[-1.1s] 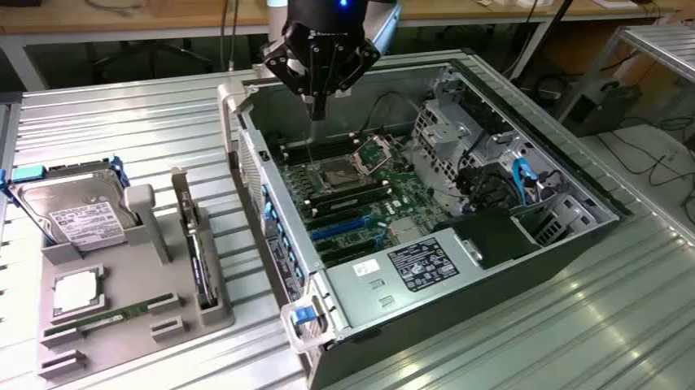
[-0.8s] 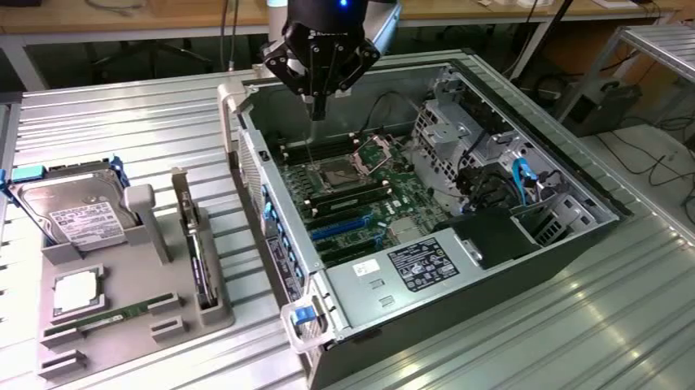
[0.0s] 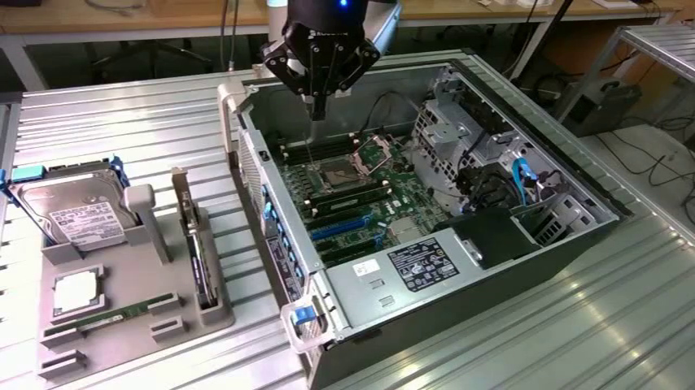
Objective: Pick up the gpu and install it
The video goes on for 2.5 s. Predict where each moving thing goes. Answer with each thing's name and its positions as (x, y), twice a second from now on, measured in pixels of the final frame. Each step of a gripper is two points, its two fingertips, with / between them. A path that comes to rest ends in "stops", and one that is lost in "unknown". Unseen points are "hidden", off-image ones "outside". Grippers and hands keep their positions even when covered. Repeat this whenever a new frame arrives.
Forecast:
gripper: (317, 116)/(316, 116) (315, 118)/(315, 118) (302, 127)/(301, 127) (276, 138)/(276, 138) (257, 144)/(256, 144) (236, 151)/(236, 151)

